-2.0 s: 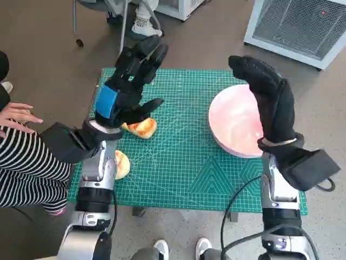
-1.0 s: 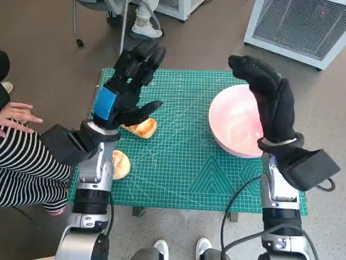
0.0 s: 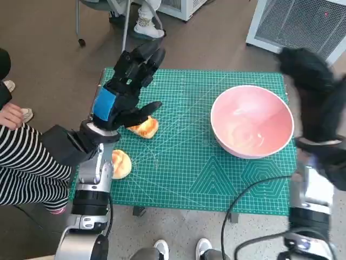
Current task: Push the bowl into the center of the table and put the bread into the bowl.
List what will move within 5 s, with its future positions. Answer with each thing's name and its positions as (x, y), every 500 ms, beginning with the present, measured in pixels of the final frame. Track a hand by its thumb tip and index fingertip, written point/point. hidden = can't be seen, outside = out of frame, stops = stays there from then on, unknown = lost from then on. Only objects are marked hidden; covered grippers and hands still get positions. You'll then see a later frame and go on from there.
pink bowl: (249, 121) (249, 121) (249, 121) (249, 121) (249, 121) (232, 124) (215, 126) (204, 127) stops
left robot hand: (161, 103)/(159, 41) (160, 104)/(156, 43) (158, 104)/(154, 44) (157, 104)/(151, 43) (155, 105)/(149, 43) (147, 109)/(139, 49) (142, 111)/(132, 50) (139, 111)/(128, 51) (140, 112)/(128, 53) (142, 112)/(130, 52) (149, 110)/(140, 47)
right robot hand: (345, 77)/(282, 51) (345, 81)/(336, 53) (345, 84)/(337, 68) (345, 92)/(325, 82) (330, 84)/(303, 81) (308, 77)/(281, 75) (285, 75)/(259, 74) (272, 73)/(245, 73) (273, 67)/(246, 66) (290, 52)/(254, 47) (297, 60)/(246, 47)
human hand: (3, 126)/(15, 128) (0, 129)/(5, 131) (0, 129)/(3, 131) outside outside outside outside outside outside outside outside

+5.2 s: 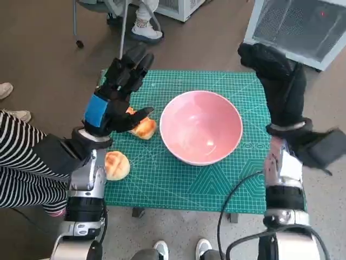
oblong bread roll: (137, 122) (137, 122) (137, 122) (137, 122) (137, 122) (137, 122) (137, 122) (136, 123) (135, 125) (137, 108) (153, 81)
left robot hand: (153, 109)/(144, 45) (154, 107)/(153, 44) (131, 109)/(146, 53) (123, 119)/(144, 73) (126, 126)/(149, 87) (129, 132)/(152, 100) (129, 135)/(151, 108) (128, 135)/(148, 111) (128, 134)/(143, 111) (127, 117)/(145, 96) (142, 91)/(164, 67)
right robot hand: (299, 63)/(242, 47) (283, 72)/(227, 55) (281, 73)/(224, 56) (282, 73)/(226, 56) (284, 75)/(228, 57) (289, 77)/(233, 58) (293, 79)/(236, 60) (295, 80)/(237, 62) (298, 81)/(239, 63) (299, 81)/(240, 62) (301, 82)/(241, 62)

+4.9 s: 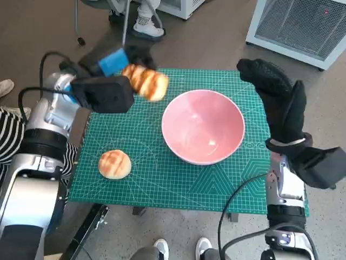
oblong bread roll: (145, 82) (176, 79) (190, 106) (195, 116) (200, 125) (196, 135) stops
left robot hand: (134, 92)/(155, 67) (165, 89)/(189, 67) (180, 113)/(203, 96) (167, 114)/(198, 87) (154, 115)/(193, 78) (107, 127)/(145, 85) (90, 157)/(128, 123) (94, 166)/(130, 139) (102, 170)/(135, 148) (110, 173)/(140, 158) (104, 175)/(133, 168)
right robot hand: (299, 81)/(240, 62) (305, 82)/(243, 62) (307, 84)/(245, 64) (310, 86)/(247, 65) (312, 87)/(250, 65) (312, 90)/(250, 68) (316, 91)/(253, 69) (317, 92)/(255, 69) (317, 92)/(255, 70) stops

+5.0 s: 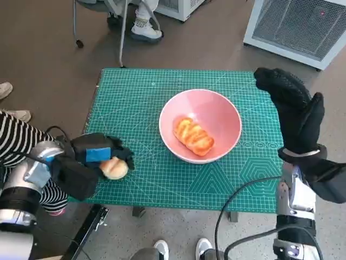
round bread bun: (113, 165) (122, 132) (164, 118) (198, 108) (197, 114) (201, 120) (208, 121) stops
left robot hand: (104, 175)/(133, 168) (109, 143)/(144, 130) (155, 131)/(187, 119) (190, 123)/(220, 110) (187, 125)/(219, 110) (190, 124)/(224, 97) (191, 109)/(217, 60) (180, 100)/(188, 37) (175, 98)/(176, 32) (172, 97)/(170, 30) (169, 97)/(165, 29)
right robot hand: (319, 93)/(257, 71) (319, 93)/(258, 70) (319, 93)/(258, 70) (319, 93)/(258, 70) (321, 93)/(259, 70) (324, 90)/(259, 66) (330, 80)/(260, 53) (328, 67)/(259, 40) (325, 62)/(258, 35) (323, 62)/(257, 36) (321, 62)/(255, 37)

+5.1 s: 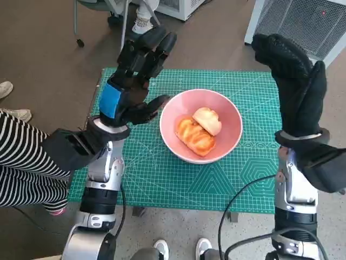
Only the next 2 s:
left robot hand: (169, 97)/(164, 29) (168, 101)/(163, 34) (165, 101)/(162, 36) (164, 103)/(164, 41) (162, 103)/(161, 40)
right robot hand: (320, 62)/(255, 37) (314, 64)/(250, 40) (306, 65)/(243, 42) (304, 64)/(241, 42) (302, 64)/(240, 42)

